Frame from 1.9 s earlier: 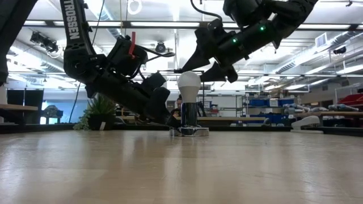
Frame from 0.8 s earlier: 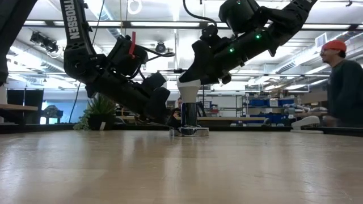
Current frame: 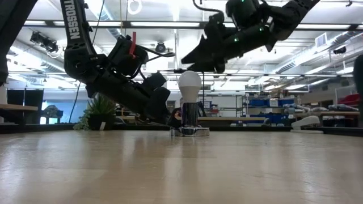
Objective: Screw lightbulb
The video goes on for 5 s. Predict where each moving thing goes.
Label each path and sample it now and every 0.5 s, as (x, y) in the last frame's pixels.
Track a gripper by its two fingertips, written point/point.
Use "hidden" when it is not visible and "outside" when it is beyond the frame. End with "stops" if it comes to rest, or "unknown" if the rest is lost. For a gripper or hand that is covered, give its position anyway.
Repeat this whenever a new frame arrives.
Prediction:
robot's right gripper: (182, 63)/(187, 71) (195, 42)/(199, 52) (198, 51)/(201, 60) (191, 68)/(198, 76) (181, 81)/(191, 87) (184, 82)/(186, 84) (187, 70)/(186, 78) (189, 58)/(195, 66) (184, 67)/(190, 72) (188, 80)/(191, 83) (198, 79)/(191, 79)

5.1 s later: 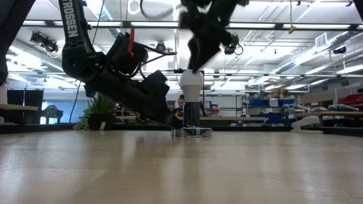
robot's right gripper: (195, 73)/(189, 74) (185, 62)/(196, 70) (185, 80)/(196, 85) (195, 81)/(190, 84) (193, 79)/(189, 79) (185, 71)/(198, 80) (189, 76)/(196, 83) (196, 75)/(190, 79) (186, 63)/(198, 74) (184, 75)/(197, 84) (193, 80)/(194, 86)

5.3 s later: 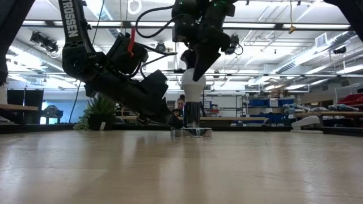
robot's right gripper: (196, 81)/(188, 84) (181, 66)/(192, 75) (186, 83)/(196, 89) (198, 85)/(187, 86) (197, 80)/(189, 80) (188, 71)/(197, 78) (182, 78)/(194, 86) (191, 79)/(187, 84) (189, 78)/(182, 81) (179, 62)/(182, 70) (182, 70)/(196, 78)

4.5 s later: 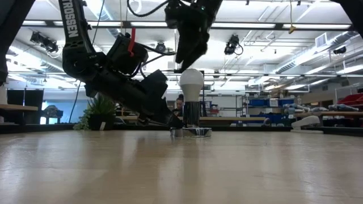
white lightbulb: (192, 87) (192, 87) (192, 87) (192, 87) (192, 86) (192, 86) (193, 86) (193, 87) (194, 87) (197, 86) (200, 87)
robot's right gripper: (179, 62)/(182, 70) (182, 70)/(196, 78) (183, 71)/(195, 78) (183, 73)/(196, 81) (188, 79)/(195, 86) (197, 81)/(186, 82) (184, 68)/(192, 75) (185, 83)/(198, 89) (197, 85)/(189, 87) (197, 72)/(190, 75) (206, 65)/(202, 70)

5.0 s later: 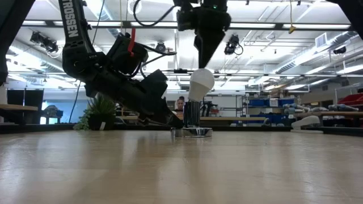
white lightbulb: (200, 87) (200, 87) (200, 87) (200, 87) (200, 87) (200, 87) (197, 86) (194, 78) (203, 86) (220, 115) (221, 119)
robot's right gripper: (204, 65)/(201, 70) (212, 55)/(207, 62) (226, 73)/(224, 76) (226, 93)/(226, 94) (214, 98)/(214, 100) (201, 102)/(206, 108) (193, 84)/(198, 92) (193, 81)/(197, 87) (202, 80)/(207, 87) (218, 113)/(226, 119) (220, 118)/(229, 125)

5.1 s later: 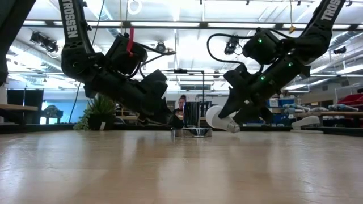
white lightbulb: (221, 119) (216, 124) (216, 124) (220, 124) (224, 124) (225, 124) (221, 124) (218, 124) (222, 124) (226, 124) (225, 124)
robot's left gripper: (182, 127)/(182, 127) (182, 126)/(182, 126) (182, 125)/(182, 125) (183, 115)/(183, 115) (181, 105)/(181, 105) (178, 91)/(178, 91) (176, 83)/(177, 83) (167, 78)/(167, 78) (144, 68)/(144, 68) (134, 68)/(134, 68) (121, 69)/(121, 69)
robot's right gripper: (220, 117)/(228, 124) (216, 112)/(227, 123) (215, 110)/(224, 118) (217, 94)/(219, 98) (218, 93)/(219, 93) (218, 90)/(218, 91) (221, 72)/(221, 72) (231, 63)/(231, 63) (242, 61)/(242, 61) (253, 62)/(253, 62) (265, 64)/(265, 64)

